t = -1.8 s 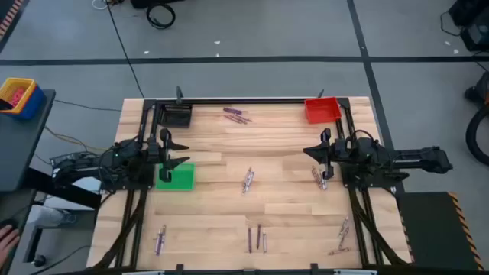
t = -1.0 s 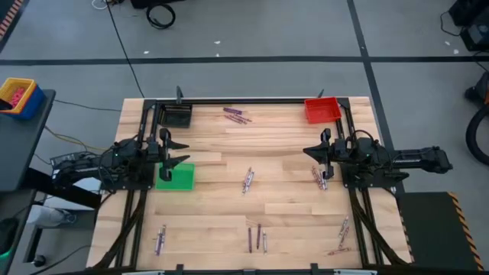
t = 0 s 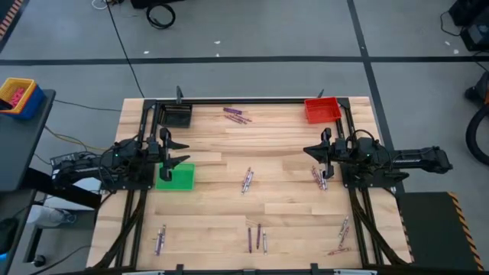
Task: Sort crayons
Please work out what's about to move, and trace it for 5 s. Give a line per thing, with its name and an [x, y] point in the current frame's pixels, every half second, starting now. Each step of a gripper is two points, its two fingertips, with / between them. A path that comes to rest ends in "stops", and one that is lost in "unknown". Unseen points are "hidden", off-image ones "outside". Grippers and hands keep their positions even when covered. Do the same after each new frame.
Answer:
pink crayon: [316, 176] [316, 176] [316, 176] [316, 176] [316, 176] [316, 176] [316, 176] [316, 176] [311, 183] [306, 191] [294, 202]
robot's right gripper: [303, 150]/[303, 149] [303, 150]/[303, 149] [303, 150]/[303, 149] [305, 144]/[305, 143] [299, 144]/[299, 144] [285, 161]/[285, 161] [302, 173]/[303, 173] [311, 170]/[316, 166] [311, 170]/[316, 167] stops

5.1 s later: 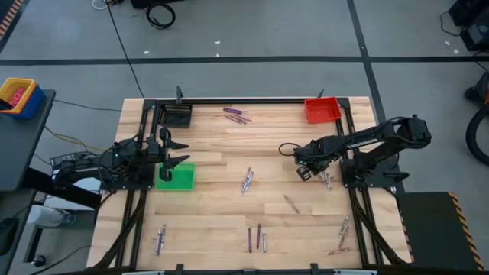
pink crayon: [319, 175] [298, 140] hidden hidden [322, 112] hidden hidden [322, 112] stops
pink crayon: [292, 204] [281, 212] [274, 217] [270, 221] [269, 222] [269, 222] [269, 222] [269, 222] hidden hidden hidden
robot's right gripper: [314, 172]/[315, 171] [289, 132]/[290, 131] [313, 106]/[313, 104] [314, 105]/[315, 103] [314, 107]/[315, 105] [311, 107]/[316, 103] [279, 164]/[282, 159] [267, 202]/[269, 196] [268, 221]/[271, 216] [269, 221]/[272, 216] [273, 216]/[276, 211]

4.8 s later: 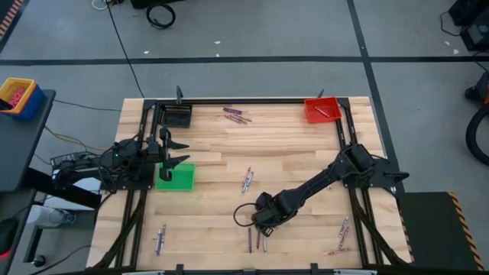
robot's right gripper: [270, 219]/[274, 214] [275, 214]/[277, 211] [279, 208]/[281, 207] [298, 146]/[299, 144] [317, 112]/[318, 110] [315, 109]/[316, 107] [317, 113]/[319, 109] [298, 164]/[301, 160] [302, 226]/[304, 221] [345, 261]/[347, 255] [337, 269]/[339, 263]

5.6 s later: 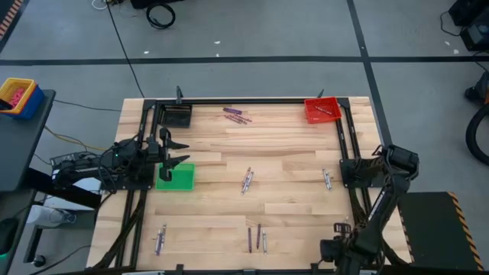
robot's right gripper: [338, 260]/[338, 251] [338, 261]/[337, 252] [336, 257]/[335, 249] [333, 253]/[333, 248] [327, 254]/[327, 250] [336, 259]/[335, 251] [341, 257]/[340, 249] [342, 256]/[341, 250] [339, 254]/[339, 252] [323, 250]/[323, 248] [312, 210]/[312, 208]

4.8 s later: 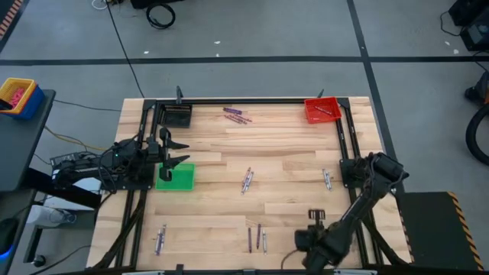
robot's right gripper: [311, 234]/[311, 232] [308, 165]/[308, 163] [306, 117]/[307, 115] [315, 111]/[316, 109] [316, 108]/[319, 102] [304, 154]/[307, 149] [317, 232]/[319, 225] [351, 259]/[352, 251] [361, 250]/[361, 242] [358, 250]/[359, 242] [352, 248]/[353, 240]

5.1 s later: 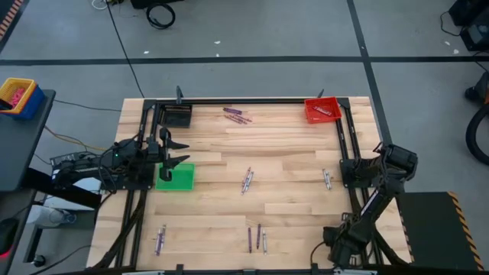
robot's right gripper: [351, 248]/[351, 240] [341, 247]/[341, 239] [343, 242]/[340, 235] [341, 237]/[337, 231] [342, 237]/[340, 234] [332, 242]/[330, 239] [328, 240]/[328, 238] [298, 216]/[297, 214] [299, 142]/[299, 141] [312, 111]/[313, 109] [312, 108]/[312, 107]

